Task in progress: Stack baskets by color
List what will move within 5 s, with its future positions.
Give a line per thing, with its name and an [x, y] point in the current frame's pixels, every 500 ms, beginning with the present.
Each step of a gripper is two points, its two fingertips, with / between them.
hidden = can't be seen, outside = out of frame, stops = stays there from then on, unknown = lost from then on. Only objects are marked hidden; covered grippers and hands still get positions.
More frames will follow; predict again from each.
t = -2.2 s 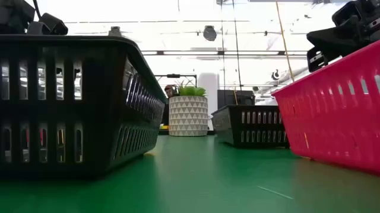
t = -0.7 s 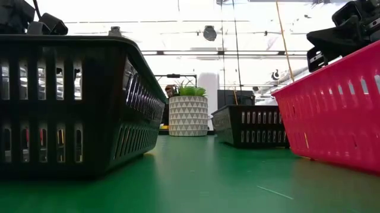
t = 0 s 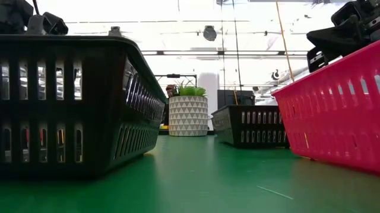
robot's left gripper: [102, 58]/[102, 56] [104, 47]/[103, 45] [104, 57]/[107, 53] [112, 69]/[113, 64] [117, 62]/[118, 54] [122, 57]/[126, 49] [131, 62]/[138, 57] [116, 74]/[119, 67] [104, 90]/[98, 83] [95, 80]/[73, 75] [93, 111]/[72, 117]
robot's right gripper: [312, 43]/[312, 43] [294, 39]/[291, 43] [264, 35]/[265, 40] [241, 55]/[242, 57] [231, 77]/[231, 76] [226, 78]/[227, 77] [232, 87]/[232, 85] [233, 87]/[234, 86] [241, 89]/[240, 88] [250, 91]/[248, 90] [251, 89]/[248, 89]

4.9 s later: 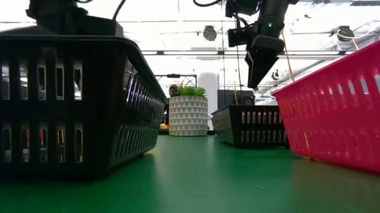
yellow plastic basket: [89, 129] [89, 129] [115, 81] hidden hidden hidden hidden hidden hidden hidden hidden
robot's left gripper: [94, 106]/[72, 111] [82, 129]/[81, 129] [120, 76]/[120, 76] [125, 85]/[125, 85] [131, 104]/[131, 104] [129, 122]/[129, 122] [130, 119]/[127, 123] [128, 93]/[126, 98] [84, 83]/[79, 81] [37, 80]/[25, 77] [22, 110]/[8, 112]
robot's right gripper: [252, 89]/[248, 89] [252, 89]/[249, 89] [254, 84]/[251, 85] [250, 81]/[247, 82] [250, 81]/[247, 81] [250, 81]/[247, 81] [250, 81]/[247, 81] [249, 81]/[246, 81] [257, 93]/[253, 92] [258, 80]/[256, 82] [246, 45]/[246, 51]

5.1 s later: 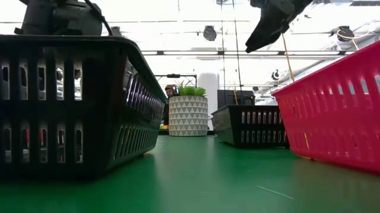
pink plastic basket: [40, 130] [40, 130] [40, 130] [40, 130] [40, 130] [40, 130] [59, 109] [96, 73] [154, 32] [173, 19] [185, 16]
robot's left gripper: [24, 113]/[11, 113] [11, 104]/[3, 103] [8, 109]/outside [4, 124]/outside [17, 112]/[0, 113] [33, 113]/[21, 122] [28, 129]/[28, 129] [96, 54]/[95, 54] [119, 21]/[119, 21] [133, 20]/[133, 20] [152, 24]/[147, 24]
robot's right gripper: [246, 45]/[245, 51] [246, 45]/[246, 51] [249, 48]/[248, 53] [244, 43]/[243, 49] [244, 43]/[243, 49] [244, 43]/[243, 49] [248, 57]/[246, 59] [239, 39]/[233, 44] outside outside outside

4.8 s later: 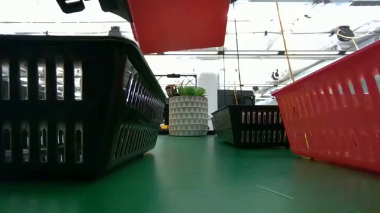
pink plastic basket: [179, 15] [193, 17] [257, 47] [308, 45] [353, 43] [365, 56] [365, 86] hidden hidden hidden hidden
robot's left gripper: [134, 19]/[134, 19] [171, 18]/[152, 21] [156, 26]/[151, 24] [140, 43]/[142, 41] [131, 46]/[133, 45] [132, 46]/[132, 45] [130, 49]/[129, 49] stops
robot's right gripper: outside outside [274, 32]/[274, 32] outside outside outside outside outside outside outside outside

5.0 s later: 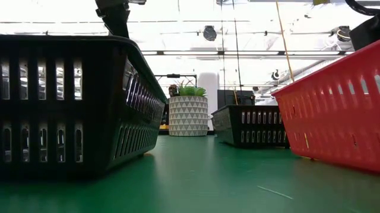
pink plastic basket: hidden hidden hidden [323, 11] [349, 43] [360, 80] [360, 89] [367, 93] [378, 99] hidden hidden
pink plastic basket: hidden hidden hidden [322, 19] [349, 51] [360, 88] [360, 96] [367, 99] [378, 103] hidden hidden
pink plastic basket: [346, 111] [346, 111] [346, 111] [347, 111] [354, 110] [359, 110] [360, 110] [368, 109] [378, 108] hidden hidden
robot's left gripper: [129, 49]/[130, 49] [130, 49]/[131, 48] [130, 50]/[132, 50] [131, 51]/[132, 50] [133, 50]/[133, 50] [136, 49]/[137, 48] [136, 49]/[137, 48] [136, 49]/[137, 48] [134, 49]/[136, 49] [126, 49]/[127, 49] [113, 46]/[109, 42]
robot's right gripper: outside outside outside outside outside outside outside outside outside outside [310, 45]/[301, 51]

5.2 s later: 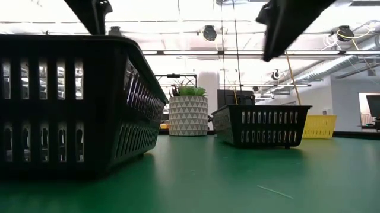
black plastic basket: [260, 126] [258, 126] [255, 121] [230, 66] [229, 85] [234, 109] [234, 113] [234, 117] [234, 122] [235, 124] [237, 124]
robot's left gripper: [104, 43]/[98, 38] [83, 32]/[70, 24] [76, 43]/[60, 28] [79, 55]/[68, 43] [84, 52]/[73, 39] [83, 52]/[73, 40] [83, 53]/[72, 41] [81, 55]/[71, 43] [79, 55]/[68, 43] stops
robot's right gripper: [277, 55]/[268, 60] [278, 112]/[265, 111] [271, 125]/[270, 125] [234, 50]/[234, 50] [230, 85]/[230, 85] [236, 110]/[236, 110] [232, 110]/[230, 108] [234, 117]/[231, 116] [233, 128]/[231, 124] [236, 134]/[234, 130] [240, 137]/[240, 137]

